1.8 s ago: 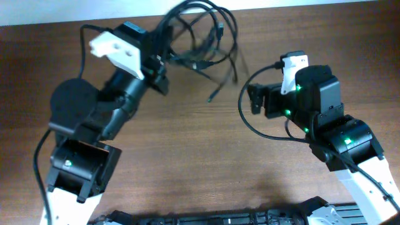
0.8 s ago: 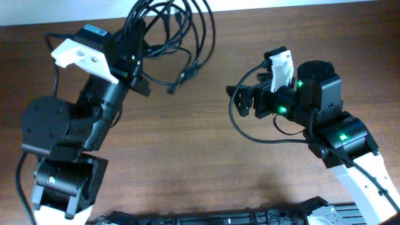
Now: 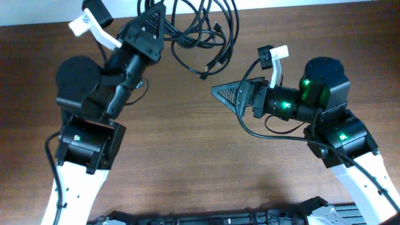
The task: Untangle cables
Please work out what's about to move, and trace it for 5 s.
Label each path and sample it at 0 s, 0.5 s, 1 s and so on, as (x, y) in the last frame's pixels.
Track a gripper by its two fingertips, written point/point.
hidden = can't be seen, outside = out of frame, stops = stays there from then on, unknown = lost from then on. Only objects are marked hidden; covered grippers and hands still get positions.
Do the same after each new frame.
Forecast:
tangled black cables: (200, 31) (219, 30) (225, 30) (212, 32) (204, 33) (197, 34) (191, 34) (185, 32) (180, 30) (175, 28) (207, 34)
robot's left gripper: (162, 7)/(162, 7) (189, 13)/(189, 13) (195, 17)/(195, 17) (182, 12)/(182, 12) (178, 14)/(178, 14) (149, 7)/(149, 7) (147, 7)/(147, 7) (148, 10)/(148, 10) (146, 10)/(146, 10) (148, 9)/(148, 9) (185, 19)/(185, 19)
robot's right gripper: (214, 91)/(228, 86) (216, 71)/(231, 72) (224, 64)/(232, 66) (240, 79)/(240, 79) (253, 77)/(253, 77) (264, 78)/(266, 79) (274, 85)/(279, 87) (271, 84)/(295, 92) (242, 78)/(270, 80) (220, 89)/(234, 66) (206, 102)/(215, 71)

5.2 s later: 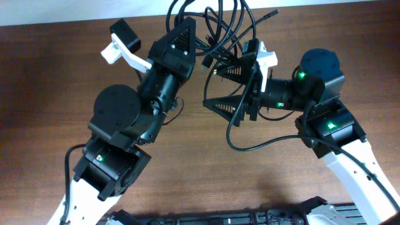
tangled black cables: (220, 36) (225, 39) (225, 40) (212, 39) (189, 39) (178, 39) (174, 42) (149, 39) (148, 35) (181, 43) (208, 74)
robot's left gripper: (191, 21)/(191, 21) (201, 27)/(201, 27) (205, 28)/(205, 28) (200, 26)/(200, 26) (167, 16)/(167, 16) (151, 19)/(151, 19) (143, 19)/(143, 19) (117, 23)/(117, 23) (134, 17)/(134, 17) (180, 29)/(180, 29) (212, 66)/(212, 66)
robot's right gripper: (206, 102)/(214, 71) (205, 95)/(207, 82) (203, 102)/(205, 81) (204, 95)/(204, 94) (205, 100)/(205, 99) (212, 102)/(212, 102) (214, 98)/(215, 97) (210, 102)/(228, 88) (207, 101)/(227, 84) (215, 88)/(239, 73) (232, 84)/(261, 69)

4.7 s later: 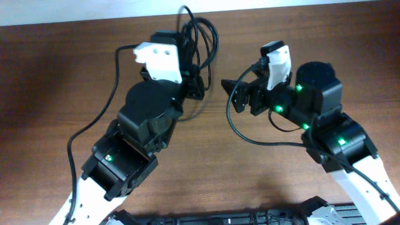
tangled black cables: (196, 50) (216, 90) (209, 86) (210, 76) (223, 75) (236, 73) (231, 69) (209, 64) (201, 62) (208, 64) (222, 68)
robot's left gripper: (190, 43)/(190, 43) (218, 83)/(218, 83) (204, 73)/(204, 73) (198, 56)/(198, 56) (205, 58)/(205, 58) (228, 57)/(228, 57) (223, 57)/(223, 57) (179, 53)/(179, 53) (179, 48)/(179, 48) (193, 47)/(193, 47) (212, 51)/(212, 51)
robot's right gripper: (224, 82)/(252, 68) (235, 86)/(264, 71) (239, 94)/(267, 81) (238, 95)/(266, 85) (231, 87)/(258, 80) (231, 88)/(259, 81) (238, 86)/(268, 83) (240, 88)/(270, 85) (234, 85)/(262, 79) (226, 85)/(242, 81) (226, 86)/(234, 84)

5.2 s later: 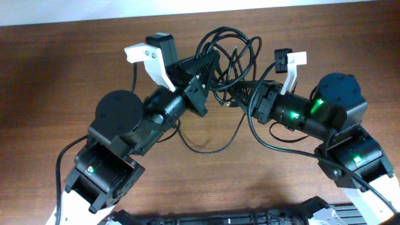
tangled black cables: (229, 70) (234, 69) (240, 65) (241, 66) (234, 71) (233, 87) (233, 104) stops
robot's left gripper: (216, 54)/(216, 54) (221, 54)/(221, 54) (224, 49)/(224, 49) (228, 48)/(228, 48) (220, 56)/(220, 56) (216, 78)/(216, 78) (229, 94)/(229, 94) (226, 107)/(226, 107) (212, 89)/(212, 89) (216, 85)/(216, 85) (222, 87)/(222, 87)
robot's right gripper: (227, 86)/(233, 85) (230, 86)/(230, 86) (234, 86)/(234, 86) (240, 83)/(240, 83) (238, 91)/(247, 87) (253, 99)/(268, 94) (259, 104)/(276, 96) (260, 103)/(260, 103) (260, 103)/(260, 103) (259, 104)/(261, 103) (255, 106)/(255, 106)

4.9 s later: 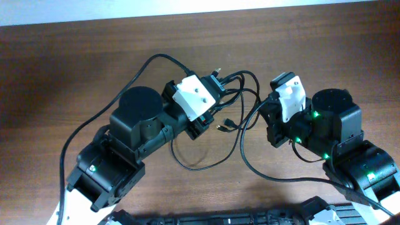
tangled black cables: (229, 105) (235, 105) (237, 103) (238, 102) (240, 100) (245, 95) (249, 99) (245, 103) (245, 103) (233, 84) (224, 64)
robot's left gripper: (221, 87)/(221, 87) (233, 89)/(233, 89) (240, 92)/(240, 92) (244, 96)/(244, 96) (246, 100)/(246, 100) (250, 101)/(250, 101) (249, 109)/(249, 109) (248, 111)/(248, 111) (243, 93)/(243, 93) (225, 66)/(225, 66) (210, 38)/(210, 38)
robot's right gripper: (257, 105)/(257, 105) (255, 113)/(255, 113) (255, 116)/(255, 116) (249, 114)/(249, 114) (247, 113)/(248, 113) (244, 106)/(244, 106) (243, 103)/(243, 103) (239, 106)/(245, 99) (238, 107)/(247, 97) (234, 110)/(250, 93) (239, 91)/(266, 83)

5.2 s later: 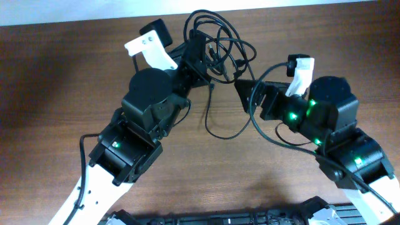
tangled black cables: (220, 55) (227, 52) (236, 52) (238, 54) (238, 55) (243, 55) (240, 56) (233, 57) (227, 59) (223, 62) (226, 66)
robot's left gripper: (202, 36)/(202, 36) (203, 35)/(203, 35) (219, 34)/(219, 34) (223, 38)/(223, 38) (216, 43)/(216, 43) (228, 43)/(228, 43) (227, 37)/(227, 37) (209, 34)/(209, 34) (200, 33)/(200, 33) (193, 36)/(193, 36) (209, 44)/(209, 44)
robot's right gripper: (236, 82)/(262, 84) (234, 74)/(252, 90) (228, 72)/(245, 90) (235, 72)/(251, 90) (241, 69)/(254, 88) (253, 78)/(267, 98) (262, 80)/(283, 95) (279, 84)/(303, 99) (290, 90)/(315, 105) (290, 90)/(317, 104) (279, 87)/(315, 97)

